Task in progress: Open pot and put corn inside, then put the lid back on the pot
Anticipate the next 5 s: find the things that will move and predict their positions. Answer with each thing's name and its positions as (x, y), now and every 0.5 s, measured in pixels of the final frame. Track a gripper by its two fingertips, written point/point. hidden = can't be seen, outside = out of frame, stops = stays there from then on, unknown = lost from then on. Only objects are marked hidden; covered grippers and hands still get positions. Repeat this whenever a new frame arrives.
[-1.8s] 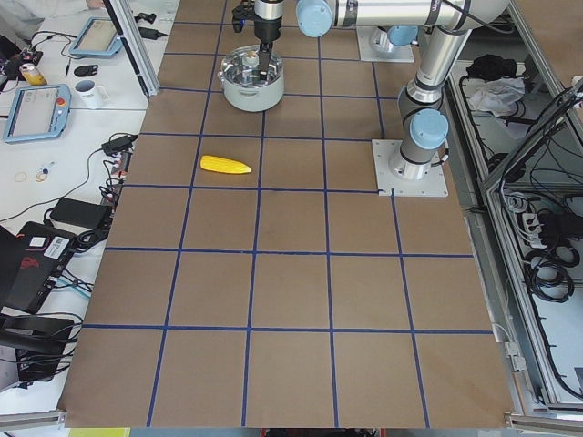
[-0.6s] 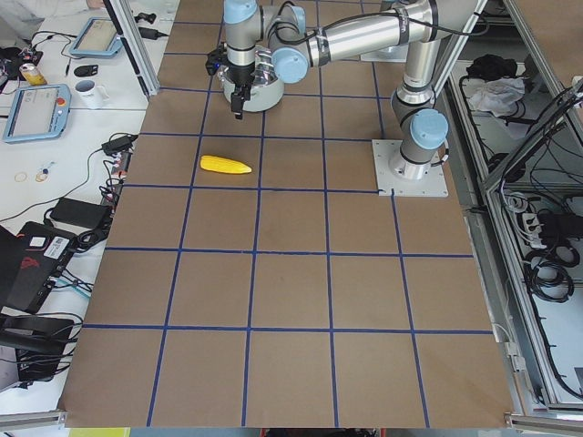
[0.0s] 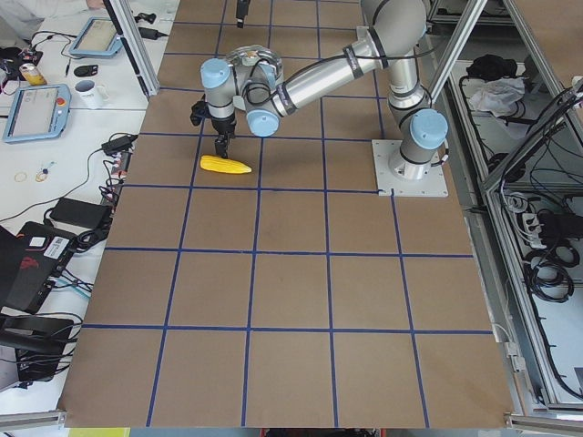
yellow corn cob: (224, 165) (224, 165) (224, 161) (226, 148) (227, 135) (231, 115) (241, 87) (250, 58) (251, 65) (251, 71) (252, 76)
glass pot lid: (251, 66) (251, 66) (252, 60) (253, 37) (254, 15) (255, 1) hidden hidden hidden hidden hidden
right gripper: (220, 162)/(223, 149) (221, 168)/(223, 156) (222, 168)/(223, 157) (224, 154)/(225, 144) (226, 140)/(227, 131) (231, 121)/(231, 112) (240, 92)/(241, 84) (249, 64)/(250, 55) (251, 71)/(251, 62) (251, 76)/(252, 65) (250, 78)/(252, 64)
left gripper: (240, 28)/(241, 17) (243, 50)/(245, 38) (246, 65)/(248, 53) outside outside outside outside outside outside outside outside

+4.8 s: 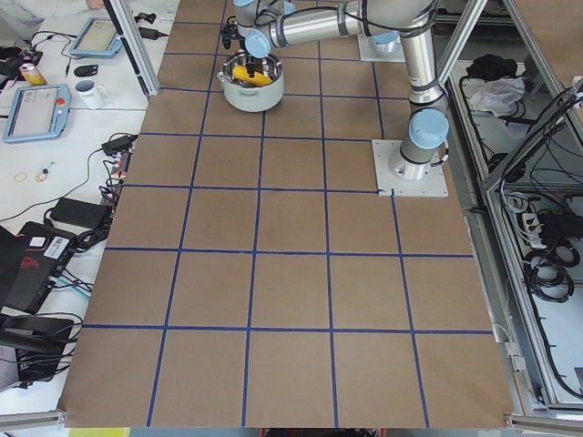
glass pot lid: hidden hidden hidden (249, 21) (249, 46) (252, 62) stops
right gripper: (251, 77)/(252, 64) (250, 79)/(252, 65) (250, 80)/(251, 67) (250, 81)/(251, 68) (256, 81)/(257, 69) (260, 78)/(261, 65) stops
left gripper: outside outside outside (248, 17)/(249, 11) (249, 42)/(250, 36) (251, 58)/(252, 51) stops

